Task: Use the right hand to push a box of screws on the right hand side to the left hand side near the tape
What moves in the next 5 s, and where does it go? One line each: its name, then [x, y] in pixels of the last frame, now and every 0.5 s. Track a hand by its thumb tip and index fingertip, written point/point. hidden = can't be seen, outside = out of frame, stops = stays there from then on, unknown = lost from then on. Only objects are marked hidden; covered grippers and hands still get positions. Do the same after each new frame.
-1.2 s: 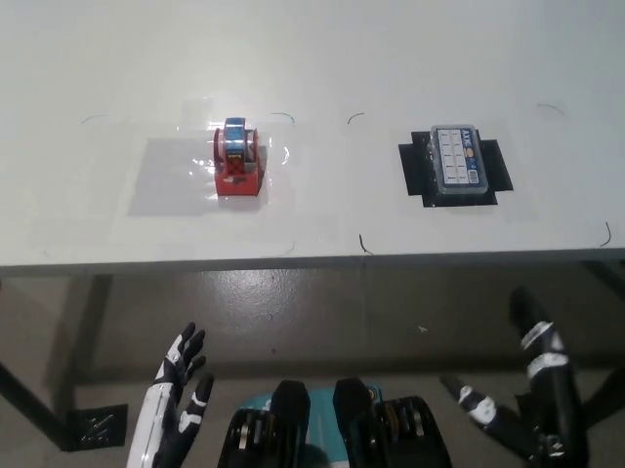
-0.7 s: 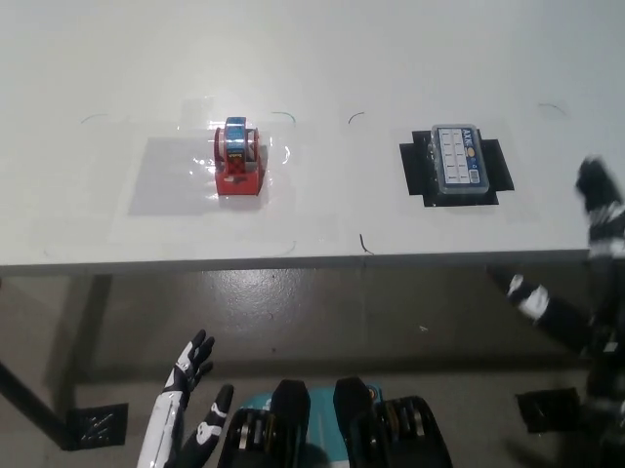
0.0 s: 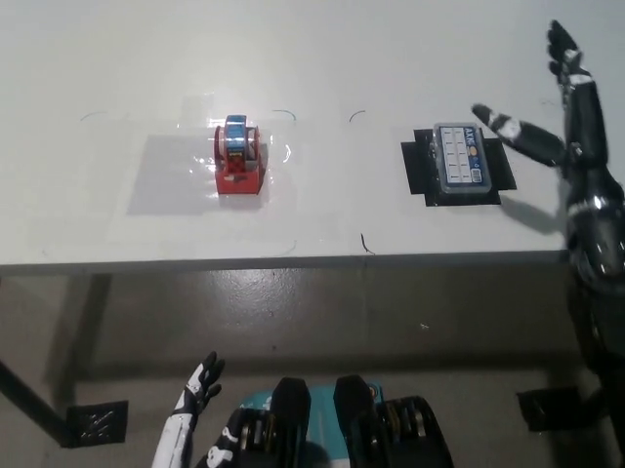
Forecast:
clear plastic box of screws: [460, 160] [460, 160] [460, 160] [445, 161] [422, 164] [387, 171] [371, 175] [333, 183] [305, 189] [282, 193] [269, 195]
red tape dispenser: [235, 158] [235, 158] [235, 158] [235, 158] [235, 158] [235, 158] [235, 158] [235, 158] [235, 158] [232, 158] [222, 156]
left robot hand: [237, 411]/[213, 354] [240, 412]/[212, 361] [230, 420]/[206, 362] [227, 419]/[204, 361] [223, 417]/[202, 360] [222, 416]/[200, 358] [222, 413]/[198, 356] [216, 415]/[196, 355] [206, 415]/[192, 353] [196, 415]/[188, 352] [189, 416]/[185, 351]
right robot hand: [476, 108]/[555, 23] [467, 95]/[525, 56] [441, 134]/[493, 106] [421, 134]/[475, 110] [390, 144]/[450, 115] [341, 162]/[411, 127] [322, 173]/[396, 136] [283, 188]/[356, 145] [255, 196]/[327, 151] [232, 202]/[303, 155] [225, 204]/[295, 153]

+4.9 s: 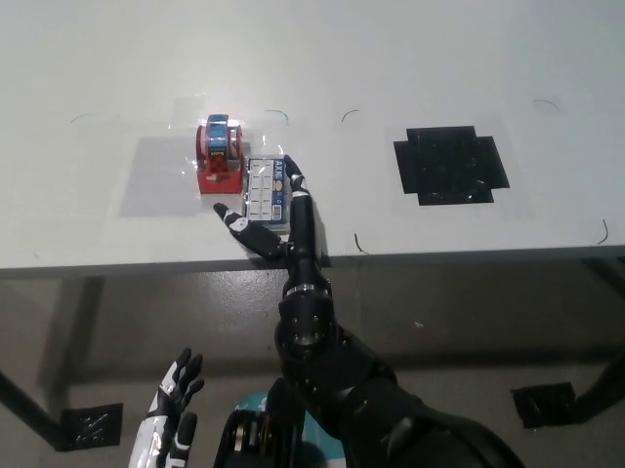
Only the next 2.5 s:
left robot hand: [190, 415]/[186, 350] [188, 418]/[182, 354] [195, 418]/[182, 356] [167, 402]/[163, 340] [125, 364]/[120, 302] [114, 368]/[120, 312]
right robot hand: [217, 207]/[287, 157] [276, 181]/[350, 126] [410, 149]/[500, 88] [498, 283]/[579, 206] [487, 434]/[529, 332] [467, 446]/[499, 347]

